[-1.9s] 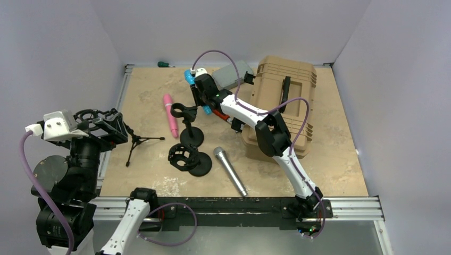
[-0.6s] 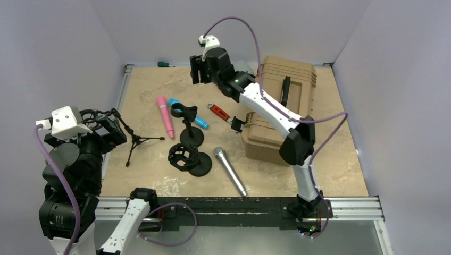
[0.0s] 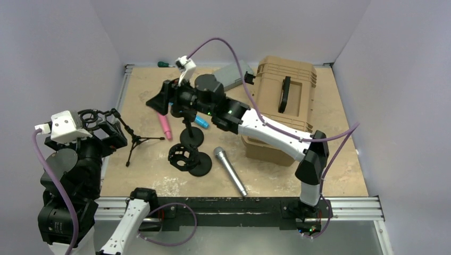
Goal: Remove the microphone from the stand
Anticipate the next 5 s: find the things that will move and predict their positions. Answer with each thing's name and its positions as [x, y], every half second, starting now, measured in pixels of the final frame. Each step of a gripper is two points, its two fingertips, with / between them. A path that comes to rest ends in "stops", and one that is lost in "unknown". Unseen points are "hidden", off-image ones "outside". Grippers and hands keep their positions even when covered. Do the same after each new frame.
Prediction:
pink microphone: [163, 118] [160, 118] [160, 118] [159, 118] [159, 118] [159, 118] [162, 118] [167, 115] [171, 112] stops
black tripod stand with shock mount: [118, 131] [118, 131] [118, 131] [117, 132] [117, 132] [116, 132] [119, 129] [126, 122] [133, 116] [137, 113] [137, 113]
robot's left gripper: [87, 130]/[117, 120] [103, 134]/[130, 121] [113, 133]/[127, 118] [122, 133]/[135, 120] [125, 142]/[135, 131] [127, 136]/[135, 127] [130, 131]/[132, 128] [142, 121]/[145, 119] [148, 118]/[151, 116] [150, 127]/[156, 120] [144, 137]/[153, 124]
robot's right gripper: [148, 102]/[160, 96] [148, 120]/[159, 114] [170, 100]/[183, 94] [174, 106]/[187, 99] [178, 106]/[190, 99] [186, 103]/[198, 96] [192, 103]/[204, 97] [197, 101]/[208, 95] [197, 102]/[209, 96] stops

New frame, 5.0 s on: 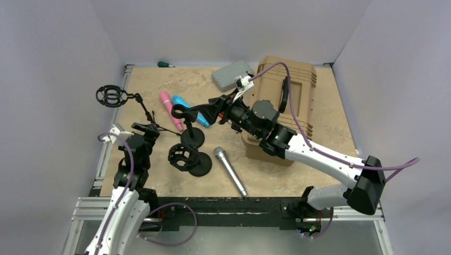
robot's left gripper: [144, 137]/[152, 125] [144, 135]/[149, 123] [148, 125]/[152, 114] [150, 121]/[152, 116] [149, 120]/[150, 116] [150, 120]/[149, 116] [151, 120]/[148, 117] [151, 135]/[147, 120] [144, 130]/[153, 117] [148, 123]/[152, 117] [149, 120]/[150, 117]

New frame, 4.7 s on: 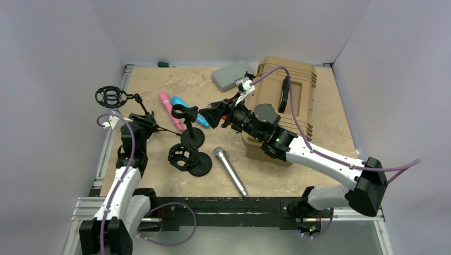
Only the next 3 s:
black tripod stand with shock mount: [137, 114] [137, 114] [137, 115] [138, 117] [142, 122] stops
robot's left gripper: [147, 121]/[151, 115] [149, 120]/[150, 118] [151, 121]/[150, 119] [155, 132]/[145, 120] [154, 147]/[148, 131] [146, 133]/[152, 119] [154, 102]/[166, 97]
robot's right gripper: [200, 110]/[211, 103] [200, 110]/[211, 103] [200, 110]/[211, 103] [199, 110]/[210, 104] [199, 111]/[210, 105] [201, 111]/[212, 105] [243, 96]/[259, 92]

